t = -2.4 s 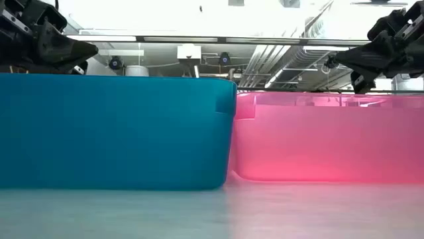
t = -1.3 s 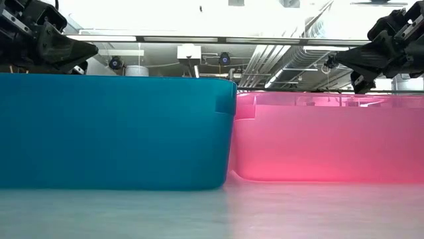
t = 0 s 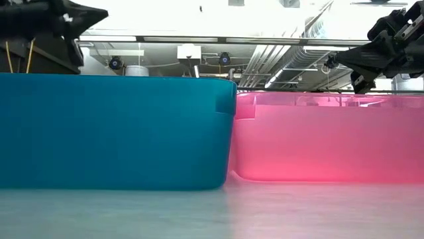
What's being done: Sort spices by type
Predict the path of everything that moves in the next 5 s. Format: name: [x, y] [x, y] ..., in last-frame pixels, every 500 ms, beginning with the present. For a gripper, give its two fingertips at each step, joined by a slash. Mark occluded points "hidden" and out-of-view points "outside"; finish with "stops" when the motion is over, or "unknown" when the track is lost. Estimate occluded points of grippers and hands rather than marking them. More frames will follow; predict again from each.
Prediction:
robot's left gripper: [110, 14]/[110, 14] [137, 42]/[137, 42] [127, 79]/[129, 79] [115, 91]/[125, 91] [115, 106]/[129, 108] [111, 110]/[127, 111] [115, 112]/[131, 112] [116, 110]/[132, 110] [113, 114]/[130, 114] [112, 120]/[129, 121] [113, 118]/[124, 119]

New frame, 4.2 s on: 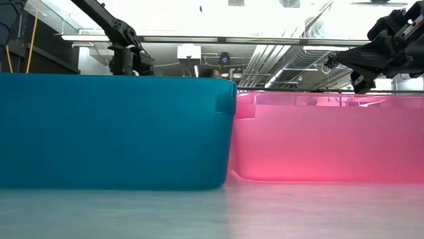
red and white spice container: hidden hidden hidden [148, 80] [166, 84] hidden hidden hidden hidden hidden hidden
robot's left gripper: [112, 116]/[128, 117] [112, 120]/[127, 121] [123, 103]/[134, 103] [168, 85]/[172, 85] [170, 114]/[172, 115] [173, 117]/[175, 120] [175, 110]/[178, 112] [180, 96]/[187, 95] [204, 68]/[211, 55] [213, 25]/[218, 6] [167, 46]/[174, 23]
robot's right gripper: [335, 60]/[335, 61] [335, 60]/[335, 60] [335, 60]/[335, 61] [335, 60]/[335, 61] [335, 60]/[335, 61] [335, 60]/[335, 61] [335, 60]/[335, 61] [335, 60]/[335, 60] [335, 60]/[335, 61] [330, 60]/[330, 61] [332, 44]/[332, 45]

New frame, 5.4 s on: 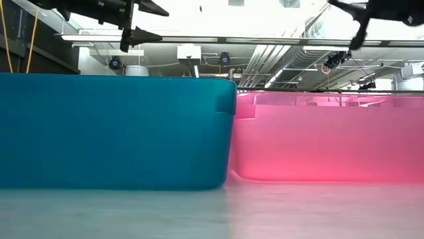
brown spice bottle: hidden hidden hidden hidden hidden hidden [420, 28] [251, 50] [224, 81] hidden hidden
robot's left gripper: [163, 38]/[169, 16] [162, 42]/[168, 20] [162, 43]/[167, 21] [163, 43]/[166, 20] [164, 40]/[166, 14] [166, 36]/[168, 8] [159, 11]/outside [148, 26]/[148, 4] [148, 35]/[152, 13] [157, 55]/[164, 36] [160, 59]/[167, 40]
robot's right gripper: [324, 0]/[324, 1] [293, 14]/[298, 27] outside outside outside outside outside [228, 52]/[246, 63] [225, 114]/[240, 117] [227, 122]/[243, 125] [220, 121]/[239, 125]

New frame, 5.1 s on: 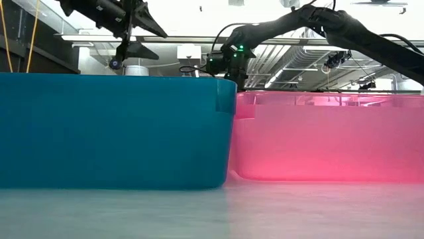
robot's left gripper: [159, 57]/[166, 37] [144, 32]/[150, 11] [140, 33]/[146, 13] stops
robot's right gripper: [220, 121]/[238, 125] [200, 112]/[215, 119] [202, 114]/[218, 120] [199, 113]/[214, 118] [200, 114]/[215, 119] [198, 119]/[213, 123] [196, 119]/[212, 123] [194, 111]/[211, 116] [219, 105]/[231, 109] [222, 125]/[223, 125] [211, 126]/[211, 126]

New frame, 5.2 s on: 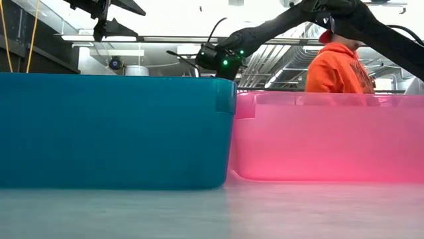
robot's left gripper: [139, 35]/[146, 16] [138, 36]/[145, 18] [144, 40]/[148, 19] [147, 43]/[149, 22] [147, 47]/[151, 25] [147, 48]/[152, 26] [147, 49]/[152, 28] stops
robot's right gripper: [206, 123]/[206, 123] [217, 108]/[217, 108] [265, 88]/[265, 88] outside outside outside outside outside outside outside [353, 86]/[351, 87]

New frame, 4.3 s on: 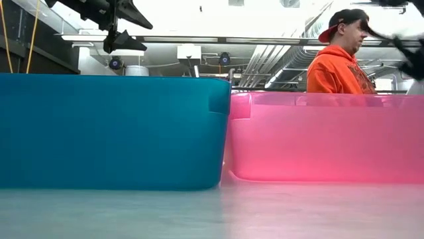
robot's right gripper: outside [374, 63]/[373, 64] [347, 112]/[341, 113] [357, 114]/[331, 119] [349, 102]/[347, 103] [360, 133]/[360, 133] [344, 146]/[344, 146] [335, 147]/[335, 147] [305, 150]/[305, 150] [301, 131]/[301, 131] [278, 83]/[278, 83]

